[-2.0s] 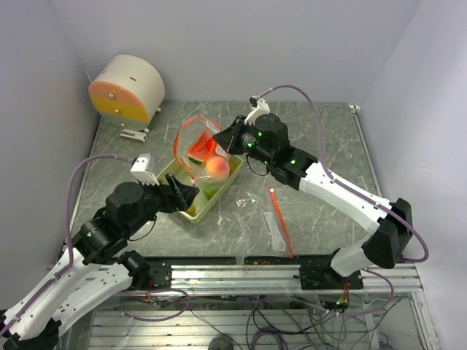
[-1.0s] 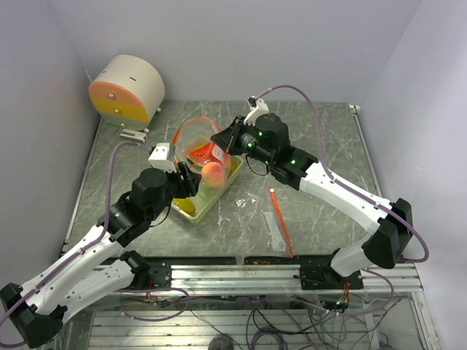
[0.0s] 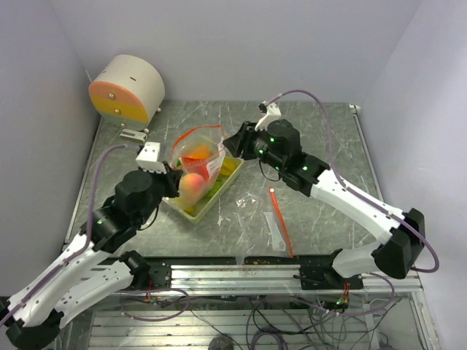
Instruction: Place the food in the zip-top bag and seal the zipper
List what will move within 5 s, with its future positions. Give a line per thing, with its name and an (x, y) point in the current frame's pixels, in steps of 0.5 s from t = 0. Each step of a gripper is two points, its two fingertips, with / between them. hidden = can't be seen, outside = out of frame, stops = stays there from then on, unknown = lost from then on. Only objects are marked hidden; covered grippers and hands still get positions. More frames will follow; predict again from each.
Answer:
clear zip-top bag with orange zipper: (197, 165) (207, 183) (216, 201) (218, 206) (219, 207) (220, 205) (218, 200) (215, 202) (211, 203) (208, 202) (207, 203)
robot's left gripper: (179, 170)/(179, 170) (182, 177)/(182, 177) (196, 196)/(196, 196) (200, 197)/(200, 197) (198, 199)/(198, 199) (194, 195)/(195, 197) (179, 184)/(189, 196) (183, 172)/(191, 181) (190, 173)/(196, 180) (195, 179)/(195, 179) (193, 179)/(193, 179)
robot's right gripper: (224, 141)/(233, 141) (226, 163)/(234, 137) (228, 198)/(217, 165) (198, 213)/(189, 182) (198, 204)/(194, 180) (201, 193)/(200, 192) (204, 178)/(204, 177) (203, 181)/(203, 180) (202, 181)/(202, 180) (202, 183)/(202, 177) (205, 189)/(204, 165)

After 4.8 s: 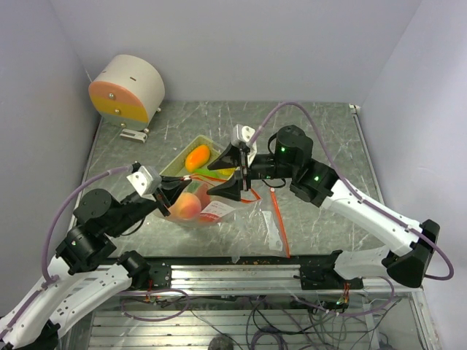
clear zip-top bag with orange zipper: (206, 201) (210, 207) (208, 208) (209, 209) (208, 209) (208, 210) (198, 209) (174, 198) (143, 189) (113, 187) (100, 227)
robot's left gripper: (191, 178)/(191, 178) (193, 184)/(193, 184) (193, 184)/(193, 184) (193, 185)/(193, 185) (193, 185)/(193, 185) (191, 185)/(191, 185) (177, 184)/(177, 184) (136, 168)/(136, 168) (118, 166)/(118, 166) (86, 171)/(86, 171) (85, 185)/(115, 171)
robot's right gripper: (207, 191)/(207, 168) (198, 190)/(195, 169) (192, 190)/(188, 174) (189, 188)/(187, 178) (187, 187)/(185, 181) (187, 183)/(186, 181) (203, 184)/(203, 182) (217, 182)/(217, 180) (218, 180)/(227, 159) (223, 168)/(244, 154) (256, 174)/(280, 175)

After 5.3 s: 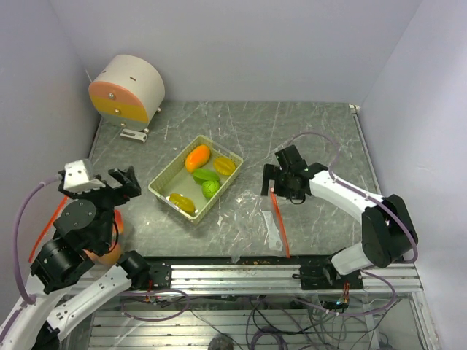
clear zip-top bag with orange zipper: (255, 225) (255, 225) (248, 203) (240, 208) (247, 228) (246, 227) (246, 225) (248, 222) (230, 209) (217, 212) (214, 215)
robot's left gripper: (101, 174)/(131, 166) (150, 169)/(177, 172) (167, 168)/(189, 172) (185, 165)/(207, 175) (208, 170)/(222, 192) (226, 175)/(232, 202) (238, 184)/(239, 204) (238, 196)/(238, 196) (215, 190)/(215, 190) (210, 192)/(210, 192) (215, 192)/(215, 192)
robot's right gripper: (263, 193)/(287, 196) (267, 206)/(280, 208) (264, 180)/(265, 180) (243, 181)/(243, 180) (251, 195)/(251, 194) (244, 190)/(243, 189) (241, 187)/(240, 186) (242, 185)/(241, 184) (235, 151)/(241, 133) (222, 161)/(234, 153) (211, 185)/(223, 177)

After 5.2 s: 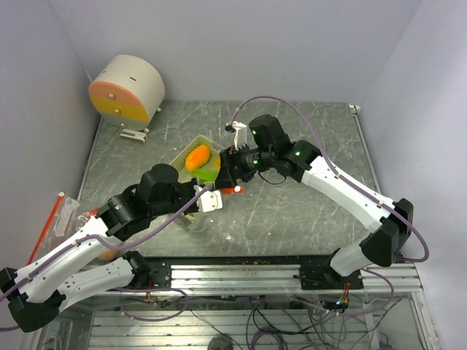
clear zip-top bag with orange zipper: (213, 216) (214, 218) (215, 218) (215, 219) (211, 215) (209, 208) (216, 177) (221, 144) (206, 145) (205, 145) (202, 146)
robot's left gripper: (213, 193)/(213, 193) (212, 193)/(212, 193) (211, 193)/(211, 193) (211, 193)/(211, 193) (211, 192)/(211, 192) (211, 189)/(211, 189) (190, 150)/(210, 179) (203, 166)/(214, 176) (215, 162)/(221, 162) (202, 158)/(208, 156) (203, 157)/(209, 155)
robot's right gripper: (214, 187)/(225, 179) (217, 196)/(225, 189) (219, 179)/(230, 173) (216, 195)/(225, 188) (217, 202)/(224, 195) (222, 187)/(223, 186) (237, 169)/(238, 168) (244, 145)/(245, 145) (230, 152)/(231, 151) (229, 155)/(230, 154) (226, 158)/(227, 157)

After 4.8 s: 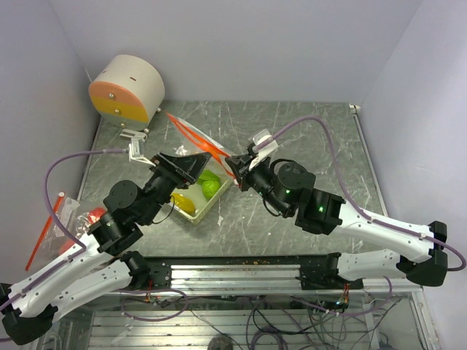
clear zip-top bag with orange zipper: (203, 146) (200, 147) (204, 145) (209, 147) (205, 148) (189, 152) (173, 156) (180, 159) (190, 163) (192, 163) (201, 162)
robot's left gripper: (202, 156)/(209, 153) (203, 157)/(209, 155) (209, 156)/(209, 156) (199, 162)/(199, 162) (177, 172)/(177, 172) (177, 170)/(177, 170) (176, 169)/(176, 169) (181, 173)/(181, 173) (170, 170)/(186, 167) (180, 162)/(191, 160) (169, 174)/(179, 171)
robot's right gripper: (226, 157)/(228, 156) (225, 158)/(226, 158) (223, 161)/(224, 160) (239, 152)/(240, 152) (247, 153)/(253, 152) (194, 163)/(211, 149) (191, 163)/(215, 147) (193, 150)/(195, 148) (195, 151)/(196, 150) (198, 153)/(199, 152) (216, 145)/(217, 145)

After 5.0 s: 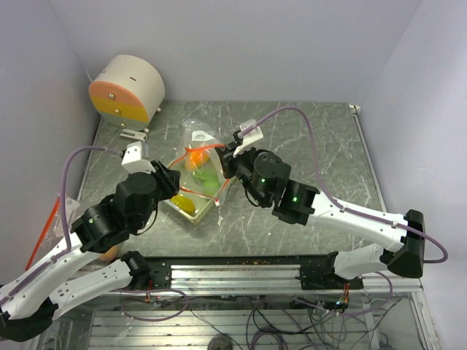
clear zip-top bag with orange zipper: (201, 162) (203, 163) (199, 162) (174, 162) (161, 172) (138, 165) (136, 167) (136, 167) (136, 167) (151, 168) (176, 168)
green ridged toy fruit: (206, 176) (206, 176) (206, 176) hidden (206, 176) (206, 176) (206, 176) (206, 177) (210, 173) (205, 150) (204, 169)
robot's left gripper: (170, 174)/(178, 172) (184, 171)/(197, 169) (178, 175)/(178, 175) (149, 174)/(149, 174) (148, 174)/(148, 174) (126, 170)/(126, 170) (123, 172)/(123, 172) (124, 173)/(124, 173) (124, 174)/(124, 174) (138, 172)/(138, 172) (166, 167)/(166, 167)
robot's right gripper: (216, 146)/(217, 145) (211, 149)/(212, 148) (226, 145)/(227, 145) (188, 170)/(200, 157) (205, 174)/(223, 146) (218, 143)/(241, 138) (195, 170)/(214, 161) (196, 182)/(211, 167) (199, 178)/(205, 172) (196, 154)/(203, 145) (195, 183)/(195, 171)

